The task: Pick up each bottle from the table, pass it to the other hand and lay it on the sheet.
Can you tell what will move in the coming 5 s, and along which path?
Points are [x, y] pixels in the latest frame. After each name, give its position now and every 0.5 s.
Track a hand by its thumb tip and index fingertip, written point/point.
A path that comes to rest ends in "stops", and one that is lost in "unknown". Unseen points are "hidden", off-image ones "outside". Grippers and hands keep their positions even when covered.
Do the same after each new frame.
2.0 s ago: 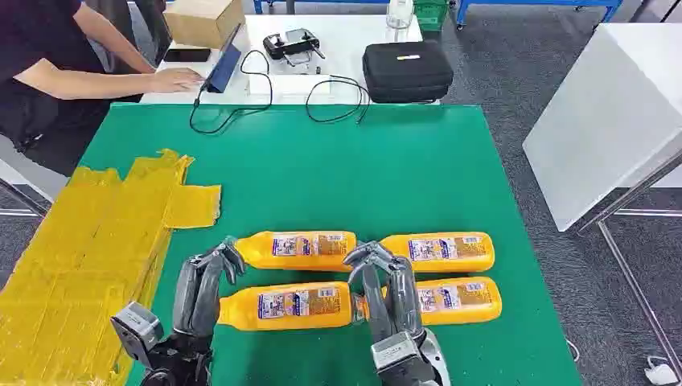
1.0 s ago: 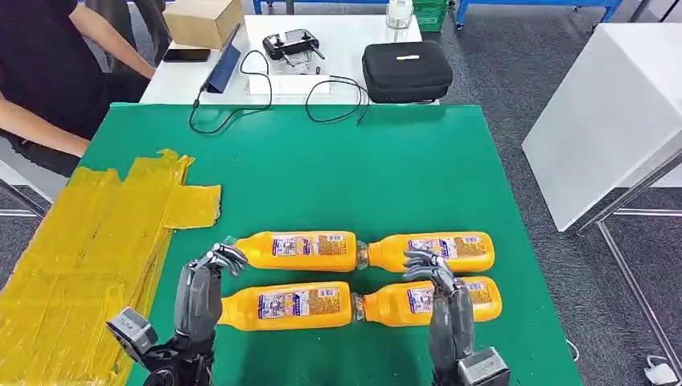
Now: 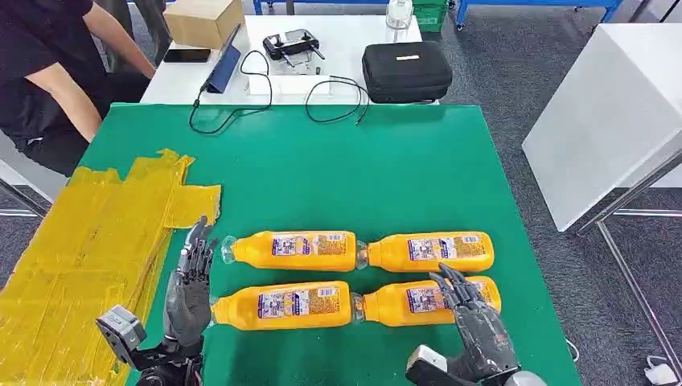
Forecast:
orange detergent bottle: [429, 302] [429, 302] [427, 303] [424, 308] [424, 308] [429, 300] [430, 267] [417, 220] [336, 190] [287, 202] [248, 228]
orange detergent bottle: [278, 306] [278, 306] [278, 306] [278, 306] [278, 306] [273, 308] [264, 311] stops
left robot hand: [202, 278]/[205, 218] [204, 278]/[207, 216] [201, 276]/[205, 212] [199, 273]/[201, 208] [199, 273]/[201, 208] [170, 286]/[183, 218] [154, 294]/[175, 222] [209, 282]/[201, 208] [241, 272]/[220, 193] [241, 269]/[221, 193] [238, 264]/[217, 193]
right robot hand: [415, 353]/[430, 274] [428, 328]/[443, 265] [427, 325]/[435, 279] [427, 325]/[432, 285] [427, 325]/[432, 285] [439, 330]/[450, 282] [442, 308]/[460, 253] [421, 262]/[441, 210] [351, 229]/[364, 182] [312, 242]/[318, 192] [283, 263]/[286, 211]

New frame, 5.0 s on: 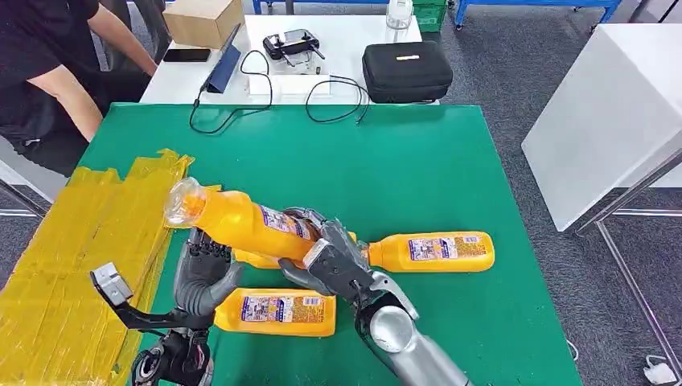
orange detergent bottle: [248, 228] [213, 248] [199, 256] [206, 256] [164, 241] [123, 234] [107, 239] [118, 268] [119, 269] [116, 273] [114, 269]
left robot hand: [238, 264]/[217, 193] [227, 270]/[215, 204] [222, 271]/[208, 214] [229, 266]/[210, 216] [195, 255]/[178, 203] [159, 252]/[152, 199] [144, 257]/[149, 205] [149, 286]/[163, 241] [147, 287]/[157, 229] [146, 289]/[151, 228] [142, 280]/[139, 223]
right robot hand: [283, 263]/[286, 211] [255, 288]/[251, 233] [242, 299]/[236, 243] [238, 319]/[235, 242] [260, 320]/[260, 237] [285, 305]/[279, 236] [300, 294]/[282, 239] [299, 301]/[278, 243] [294, 306]/[274, 250] [271, 322]/[275, 255] [269, 323]/[271, 261]

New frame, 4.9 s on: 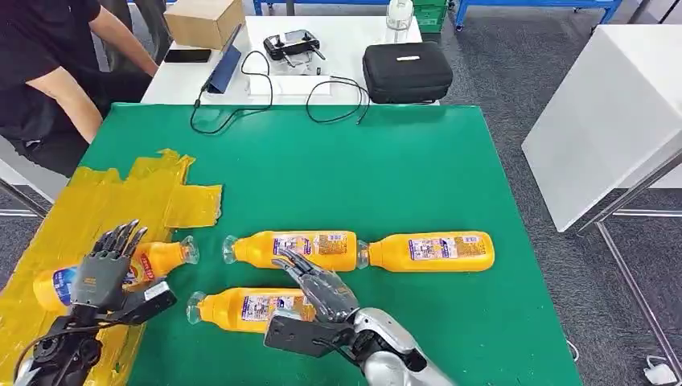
orange detergent bottle: [113, 272] [116, 258] [116, 256] [115, 256] [112, 258] [110, 256] [98, 197] [121, 104] [153, 76] stops
orange detergent bottle: [264, 311] [264, 311] [264, 311] [261, 308] [253, 308] [243, 305] [264, 273] [318, 234] [310, 208] [263, 213] [213, 242]
left robot hand: [143, 287]/[146, 228] [141, 252]/[113, 202] [93, 235]/[72, 170] [85, 238]/[64, 168] [81, 234]/[62, 161] [78, 228]/[65, 157] [90, 229]/[83, 173] [126, 244]/[107, 190] [177, 263]/[167, 196] [200, 268]/[201, 198] [199, 262]/[199, 195]
right robot hand: [271, 323]/[273, 260] [264, 324]/[263, 267] [260, 324]/[268, 277] [254, 325]/[269, 275] [252, 327]/[259, 280] [253, 329]/[253, 282] [282, 316]/[288, 259] [326, 291]/[345, 227] [322, 265]/[340, 205] [290, 266]/[298, 207] [254, 289]/[250, 227]
human hand on the left: outside outside outside outside outside [57, 186]/[61, 205] [69, 195]/[72, 226] [116, 121]/[136, 145] [139, 93]/[155, 104] [130, 84]/[142, 91] [124, 75]/[135, 84]

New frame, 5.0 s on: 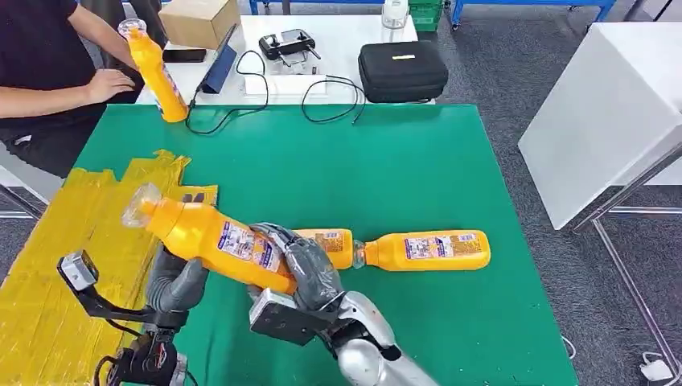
orange detergent bottle: [213, 242] [199, 244] [193, 246] [193, 247] [146, 222] [92, 200] [90, 199] [94, 226] [101, 272] [97, 288] [100, 286]
left robot hand: [199, 262]/[199, 195] [185, 259]/[191, 201] [179, 259]/[186, 208] [179, 255]/[181, 209] [156, 228]/[115, 190] [120, 216]/[83, 173] [117, 215]/[79, 171] [119, 245]/[102, 201] [125, 297]/[142, 252] [126, 313]/[150, 261] [129, 320]/[155, 264]
right robot hand: [254, 289]/[250, 227] [240, 292]/[237, 230] [233, 295]/[229, 233] [228, 314]/[228, 230] [250, 315]/[260, 237] [296, 288]/[293, 221] [301, 287]/[298, 221] [295, 290]/[289, 224] [282, 294]/[271, 227] [276, 298]/[264, 231] [274, 300]/[262, 232]

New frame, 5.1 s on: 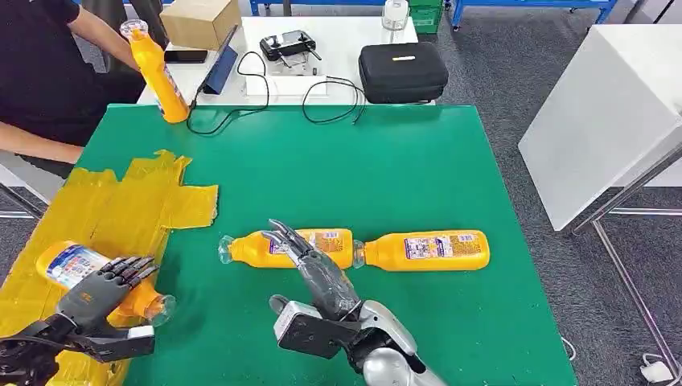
orange detergent bottle: [103, 284] [106, 284] [111, 240] [117, 165] [123, 90] [125, 75] stops
orange detergent bottle: [291, 251] [291, 251] [291, 251] [291, 251] [291, 251] [282, 273] [283, 278] [264, 261] [310, 204] [329, 194] [270, 188]
left robot hand: [130, 322]/[157, 265] [95, 266]/[81, 189] [80, 241]/[56, 153] [77, 234]/[65, 144] [75, 228]/[74, 135] [69, 226]/[71, 132] [65, 226]/[69, 132] [62, 226]/[66, 133] [104, 235]/[103, 175] [180, 251]/[161, 186] [207, 247]/[184, 178]
right robot hand: [274, 300]/[262, 232] [275, 297]/[281, 227] [274, 290]/[288, 223] [273, 279]/[287, 219] [272, 269]/[286, 215] [278, 294]/[283, 248] [284, 301]/[287, 256] [272, 283]/[276, 240] [304, 244]/[328, 189] [317, 234]/[352, 187] [282, 234]/[293, 176]
human hand on the left: outside [102, 222]/[74, 246] [105, 193]/[84, 216] [110, 146]/[102, 166] [114, 99]/[120, 117] outside outside outside outside outside outside

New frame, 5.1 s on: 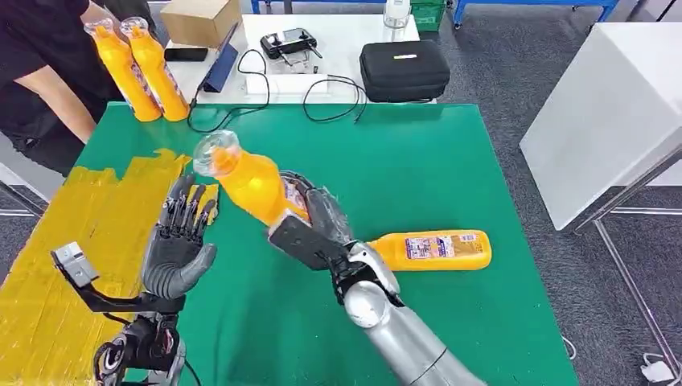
orange detergent bottle: [258, 187] [211, 212] [198, 218] [186, 235] [186, 239] [185, 242] [182, 243] [167, 235] [140, 226] [90, 228] [127, 261]
left robot hand: [212, 246]/[189, 177] [203, 242]/[180, 178] [197, 245]/[177, 180] [202, 255]/[193, 182] [202, 258]/[195, 186] [201, 261]/[195, 193] [199, 262]/[192, 208] [192, 249]/[173, 201] [175, 240]/[153, 195] [133, 255]/[142, 203] [156, 290]/[175, 245]
right robot hand: [275, 234]/[281, 174] [232, 253]/[238, 195] [219, 255]/[224, 202] [211, 269]/[213, 217] [209, 272]/[211, 218] [207, 273]/[209, 220] [205, 274]/[207, 222] [219, 275]/[227, 214] [249, 274]/[258, 206] [326, 265]/[323, 195] [346, 261]/[342, 192]

